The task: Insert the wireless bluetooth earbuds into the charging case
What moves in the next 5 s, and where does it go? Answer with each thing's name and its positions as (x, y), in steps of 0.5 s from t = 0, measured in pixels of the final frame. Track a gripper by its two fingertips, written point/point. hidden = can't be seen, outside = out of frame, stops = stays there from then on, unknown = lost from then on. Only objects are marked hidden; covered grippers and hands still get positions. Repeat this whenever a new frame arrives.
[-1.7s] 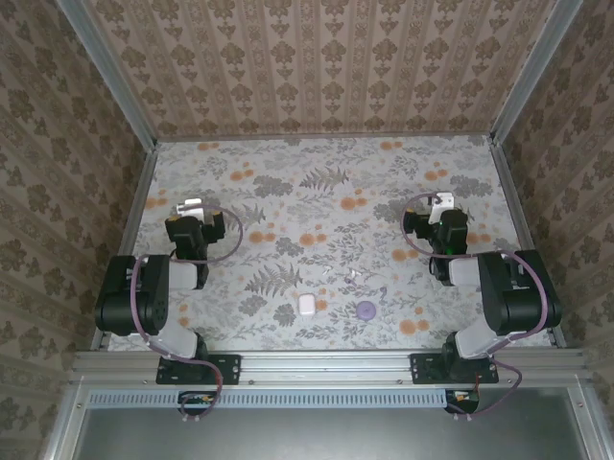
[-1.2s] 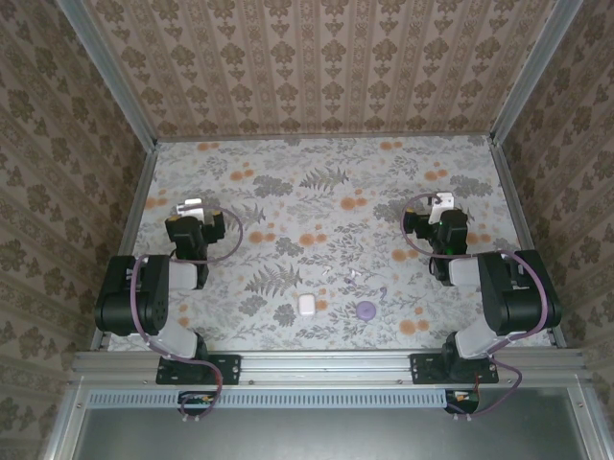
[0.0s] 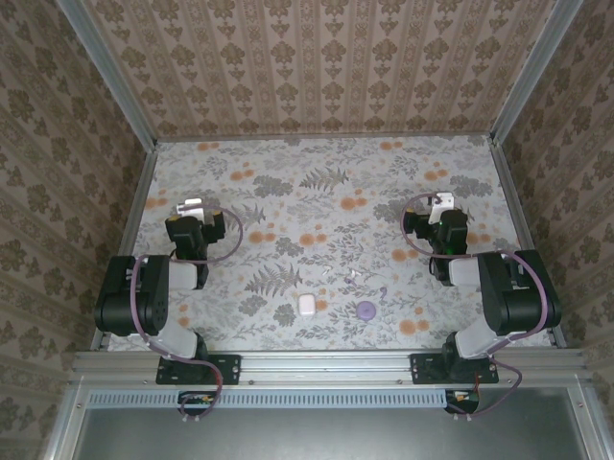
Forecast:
round purple charging case: (366, 310) (366, 310) (366, 310) (366, 310) (366, 310) (366, 309) (367, 307) hidden hidden hidden (317, 241)
robot's left gripper: (179, 217)/(213, 213) (181, 205)/(213, 203) (224, 208)/(252, 210) (240, 259)/(265, 259) (243, 263)/(267, 262) (243, 264)/(267, 263) (247, 262)/(267, 263) (273, 229)/(291, 237) (295, 238)/(307, 257) (309, 240)/(318, 258) (315, 236)/(324, 252)
robot's right gripper: (409, 209)/(441, 208) (405, 188)/(439, 187) (368, 245)/(403, 238) (361, 301)/(389, 296) (355, 311)/(382, 308) (357, 314)/(377, 311) (352, 297)/(369, 296) (344, 251)/(357, 255) (333, 233)/(343, 235) (326, 234)/(334, 235) (318, 238)/(326, 239)

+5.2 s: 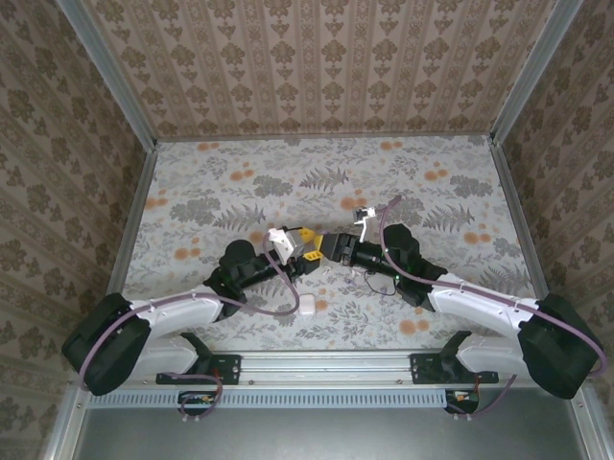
round purple charging case: (317, 241) (317, 240) (315, 232) (318, 238) (319, 240) (321, 247) (328, 260) (325, 266) (322, 267) (322, 265) (323, 263)
robot's left gripper: (316, 236)/(324, 250) (320, 241)/(324, 247) (313, 235)/(316, 240) (317, 242)/(318, 247) (319, 244)/(319, 249) (320, 242)/(320, 257) (315, 246)/(318, 269) (316, 260)/(318, 280) (317, 263)/(318, 277) (318, 266)/(319, 273) (320, 262)/(321, 268)
robot's right gripper: (315, 240)/(323, 241) (315, 239)/(323, 240) (333, 233)/(347, 226) (336, 250)/(338, 227) (324, 253)/(322, 235) (324, 250)/(323, 244) (336, 262)/(336, 255) (328, 269)/(326, 263) (326, 271)/(325, 264) (324, 271)/(322, 263) (332, 270)/(331, 251)

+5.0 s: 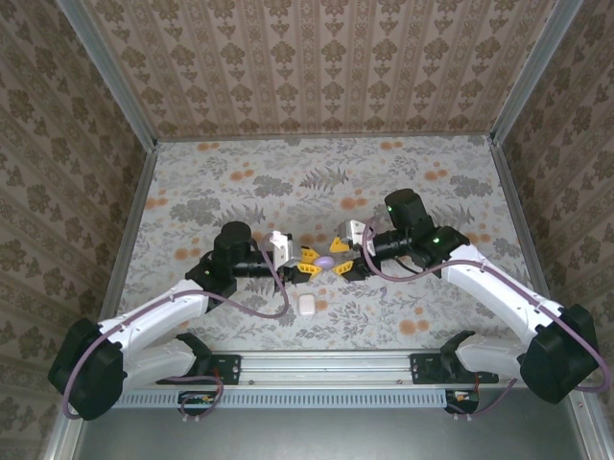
round purple charging case: (323, 263) (323, 261) (323, 262) (321, 265) (322, 265) (323, 263) (321, 256) (316, 260) (311, 257) (306, 255) (305, 256)
robot's left gripper: (320, 262)/(321, 268) (320, 260)/(321, 266) (320, 261)/(321, 278) (321, 267)/(322, 275) (321, 268)/(322, 274) (321, 267)/(322, 273) (319, 262)/(321, 267) (314, 265)/(315, 270) (310, 263)/(312, 268) (305, 261)/(307, 266) (304, 262)/(306, 267)
robot's right gripper: (332, 270)/(331, 251) (328, 264)/(327, 257) (328, 266)/(327, 260) (326, 270)/(324, 264) (325, 269)/(323, 253) (326, 245)/(327, 229) (326, 238)/(330, 224) (345, 244)/(358, 239) (352, 269)/(363, 268) (343, 276)/(353, 273) (342, 282)/(352, 277)

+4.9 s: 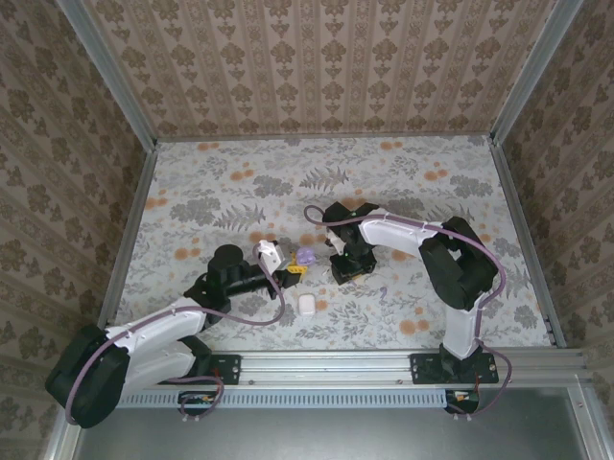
round purple charging case: (305, 256) (305, 256) (306, 256) (309, 255) (320, 240) stops
robot's left gripper: (304, 262)/(306, 267) (303, 262)/(306, 267) (304, 262)/(306, 267) (308, 261)/(310, 266) (320, 246)/(322, 250) (323, 243)/(325, 247) stops
robot's right gripper: (343, 282)/(352, 278) (345, 282)/(353, 278) (349, 281)/(354, 278) (345, 262)/(349, 261) (337, 234)/(340, 233) (329, 233)/(331, 231) (321, 235)/(323, 232) (318, 234)/(321, 232) (317, 235)/(319, 233) (318, 237)/(320, 234) (322, 237)/(324, 234)

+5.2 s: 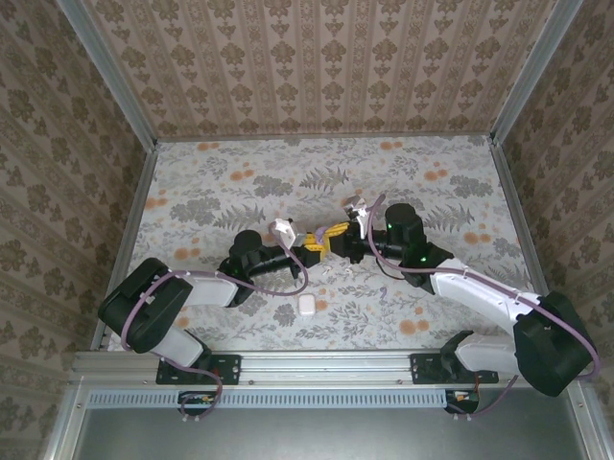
robot's left gripper: (324, 242)/(327, 246) (324, 241)/(326, 245) (322, 244)/(325, 249) (317, 245)/(319, 250) (317, 244)/(319, 249) (316, 243)/(319, 248) (315, 242)/(318, 247) (314, 242)/(317, 247) (313, 242)/(316, 247) (310, 239)/(314, 243) (311, 236)/(314, 241)
robot's right gripper: (323, 237)/(326, 234) (323, 237)/(325, 234) (322, 235)/(325, 232) (324, 239)/(327, 236) (322, 241)/(324, 239) (321, 241)/(324, 238) (319, 239)/(322, 236) (318, 238)/(321, 235) (316, 237)/(320, 235) (315, 232)/(318, 231) (312, 228)/(316, 227)

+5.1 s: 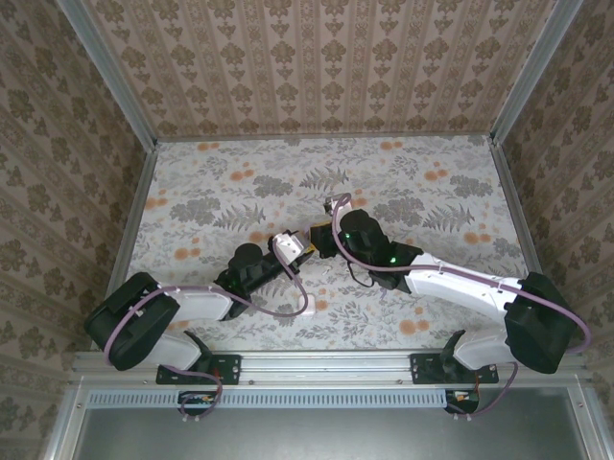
robot's right gripper: (313, 228)/(317, 227) (312, 229)/(316, 228) (313, 229)/(316, 227) (313, 228)/(317, 227) (313, 228)/(317, 227) (313, 228)/(317, 227) (314, 227)/(319, 226) (319, 227)/(324, 226) (322, 227)/(326, 227) (330, 230)/(334, 230) (357, 243)/(361, 243)

